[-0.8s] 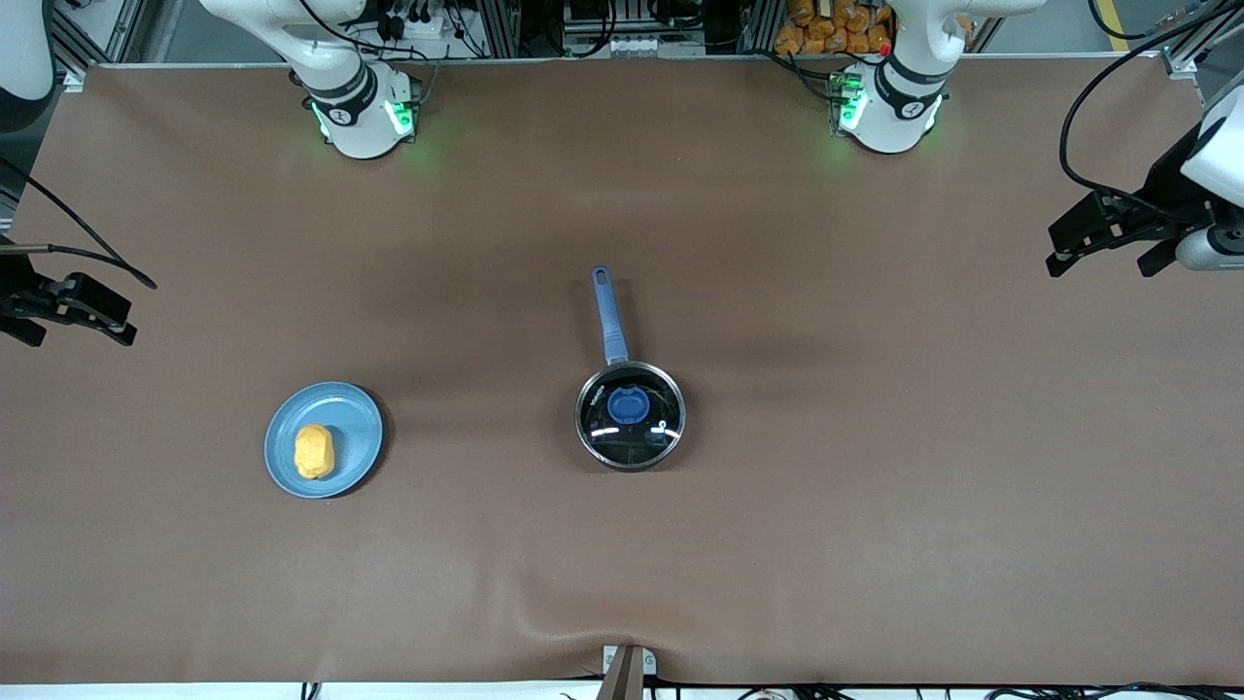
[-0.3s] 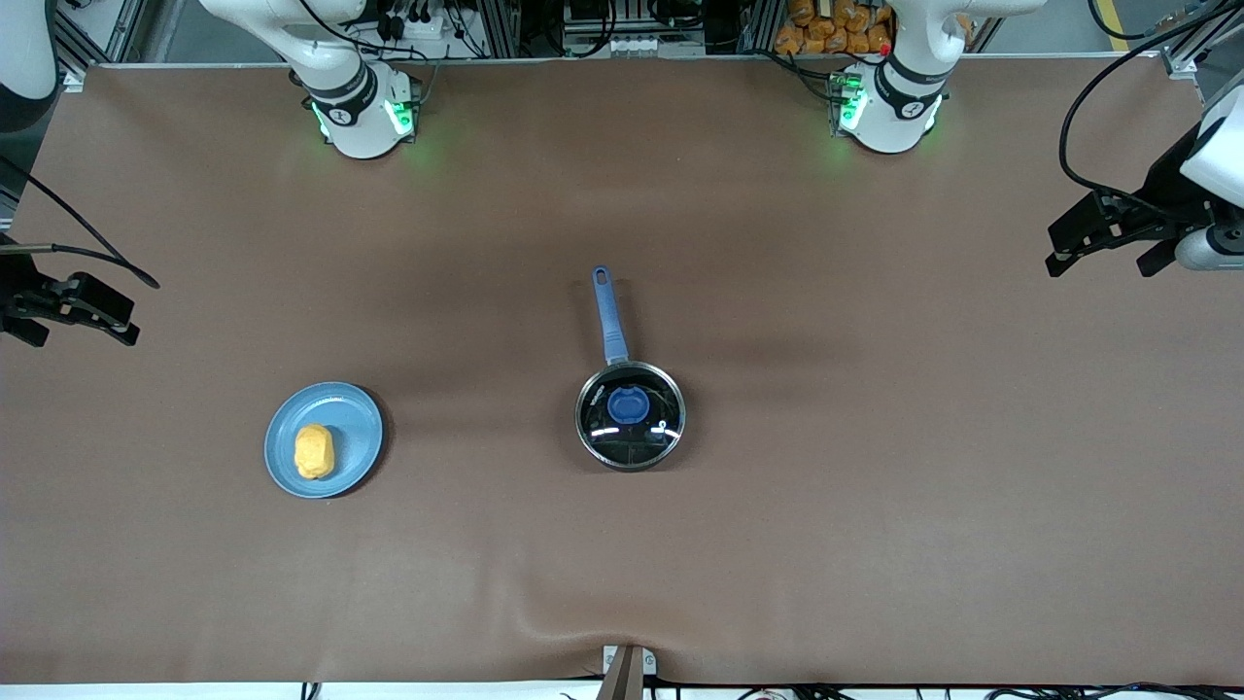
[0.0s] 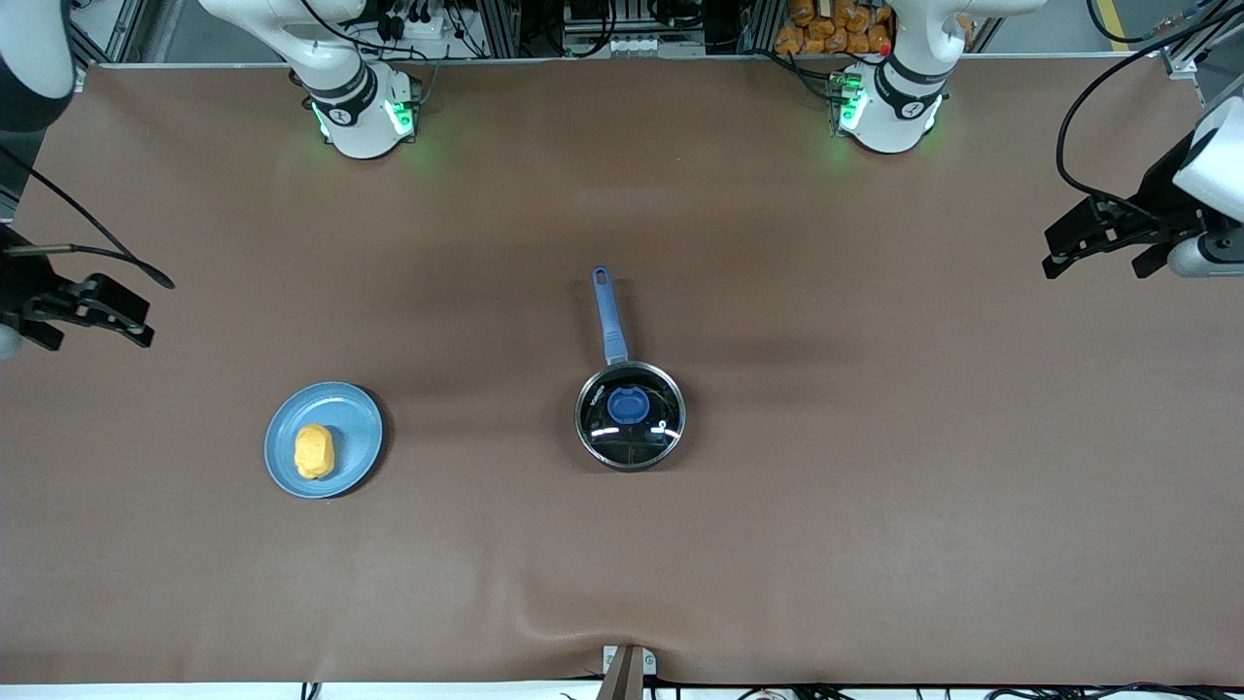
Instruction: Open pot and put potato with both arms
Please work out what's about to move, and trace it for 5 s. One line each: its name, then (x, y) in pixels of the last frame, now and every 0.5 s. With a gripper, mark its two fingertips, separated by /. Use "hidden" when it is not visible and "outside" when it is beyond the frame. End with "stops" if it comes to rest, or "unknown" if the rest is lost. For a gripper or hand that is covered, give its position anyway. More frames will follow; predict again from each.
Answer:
yellow potato: (315, 451) (315, 451) (315, 454) (315, 456) (316, 457) (323, 457) (327, 464) (334, 472) (353, 474) (382, 470) (406, 469)
robot's left gripper: (1050, 273)/(1132, 272) (1022, 288)/(1102, 288) (945, 303)/(1022, 304) (856, 326)/(929, 325) (794, 346)/(864, 342) (699, 366)/(764, 359) (642, 394)/(701, 386) (611, 402)/(668, 394) (601, 412)/(658, 406) stops
robot's right gripper: (68, 345)/(150, 342) (153, 390)/(225, 384) (234, 440)/(294, 429) (283, 454)/(335, 442) (297, 451)/(347, 440) (309, 450)/(344, 440) (312, 460)/(342, 452) (316, 471)/(348, 462) (344, 467)/(378, 461) (388, 458)/(421, 456) (406, 456)/(439, 455)

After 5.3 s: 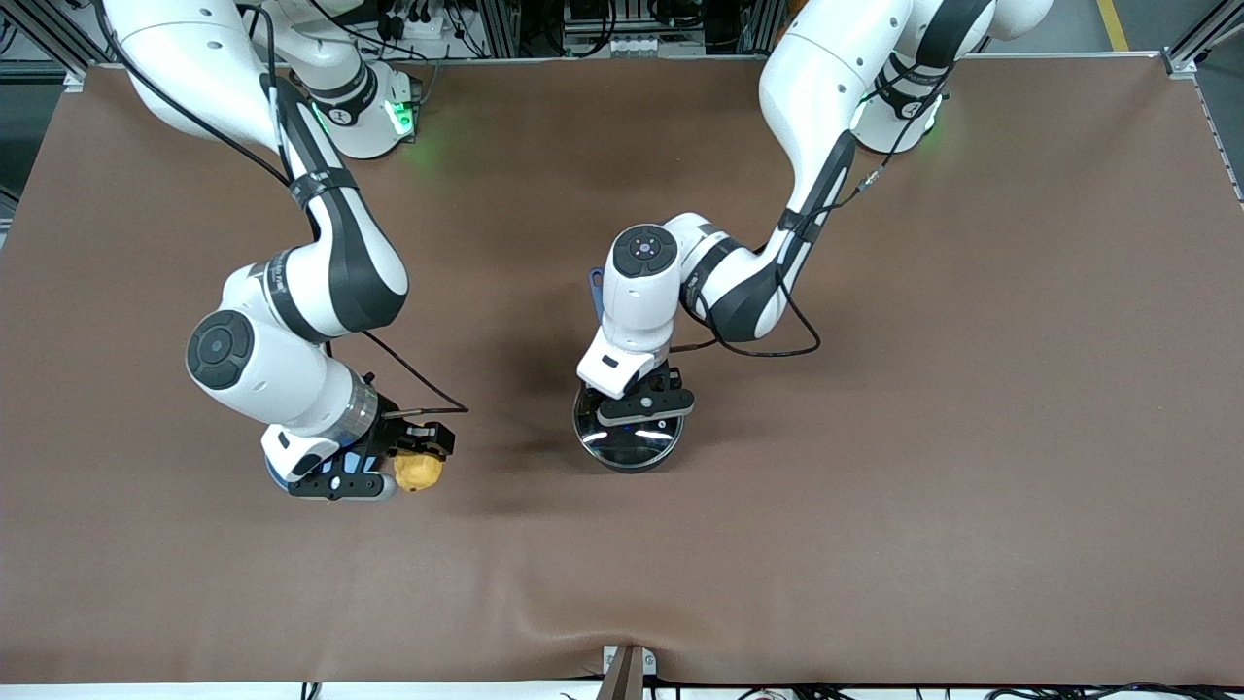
yellow potato: (416, 469) (426, 465) (490, 442) (553, 430) (601, 427) (629, 430) stops
glass lid with blue knob: (630, 416) (649, 420) (737, 419) (804, 418) (840, 421) (853, 425) stops
robot's left gripper: (609, 418)/(644, 413) (634, 423)/(661, 418) (719, 424)/(747, 418) (832, 410)/(861, 407) (853, 418)/(879, 415) (839, 430)/(863, 428) (835, 433)/(886, 431) (874, 412)/(934, 409) (936, 337)/(1011, 335) (990, 304)/(1072, 305) (1031, 291)/(1115, 292)
robot's right gripper: (411, 455)/(444, 455) (420, 451)/(454, 451) (483, 423)/(517, 424) (544, 422)/(577, 422) (589, 421)/(621, 416) (617, 418)/(647, 412) (616, 427)/(646, 421) (615, 427)/(652, 419) (599, 447)/(653, 437) (483, 456)/(548, 456) (277, 433)/(349, 437)

